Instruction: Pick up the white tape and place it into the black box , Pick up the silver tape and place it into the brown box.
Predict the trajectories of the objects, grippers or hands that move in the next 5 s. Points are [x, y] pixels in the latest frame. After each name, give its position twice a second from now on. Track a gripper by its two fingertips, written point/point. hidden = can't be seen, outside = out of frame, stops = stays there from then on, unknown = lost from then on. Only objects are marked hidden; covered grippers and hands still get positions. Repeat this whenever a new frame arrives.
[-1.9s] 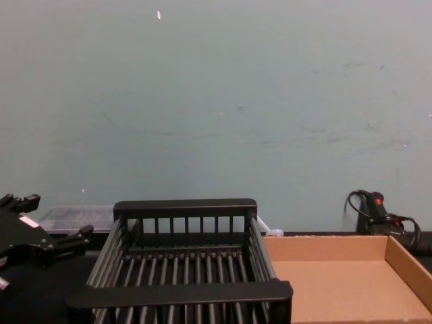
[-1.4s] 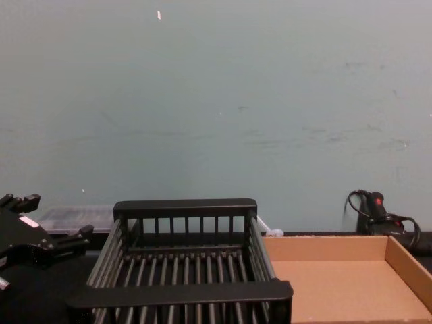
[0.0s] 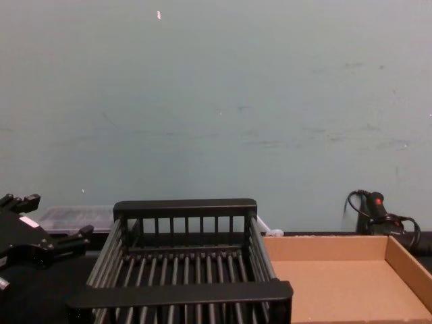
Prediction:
white tape roll: hidden hidden hidden hidden [420, 321] [390, 293] [351, 261] [315, 246] [279, 236] [248, 232] [237, 230]
right gripper: outside outside outside outside outside [398, 264]/[404, 259] [365, 240]/[371, 234] [329, 226]/[335, 220] [294, 216]/[300, 210] [263, 211]/[269, 205] [253, 210]/[259, 204]

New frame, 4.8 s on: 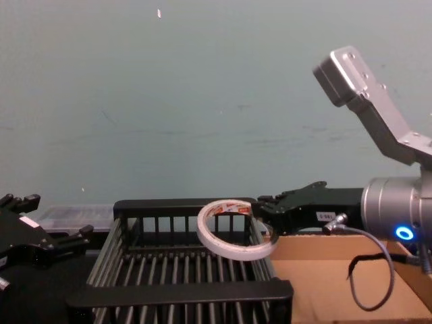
white tape roll: [238, 230] [236, 230] [233, 275] [232, 286] stops
right gripper: [253, 210]/[259, 205] [252, 209]/[258, 204] [245, 213]/[263, 200] [235, 218]/[271, 195] [245, 212]/[286, 185] [278, 217]/[319, 186] [319, 264]/[356, 223] [320, 323]/[354, 288] outside outside outside

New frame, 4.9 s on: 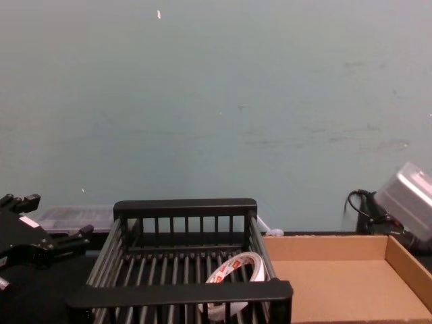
silver tape roll: hidden hidden hidden hidden hidden hidden hidden hidden [371, 278] [370, 258] [369, 254]
right gripper: outside outside outside outside outside outside outside [357, 305]/[364, 302] [371, 263]/[381, 255] [371, 244]/[381, 239] [370, 241]/[380, 235]

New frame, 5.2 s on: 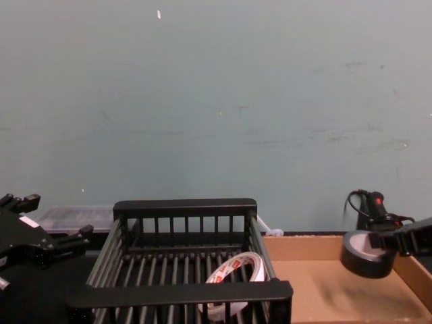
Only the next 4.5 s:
silver tape roll: [369, 254] [368, 283] [368, 294] stops
right gripper: [370, 240]/[379, 235] [359, 244]/[390, 231] [353, 246]/[397, 228] [366, 246]/[406, 228] [388, 245]/[419, 227] [410, 244]/[431, 226] stops

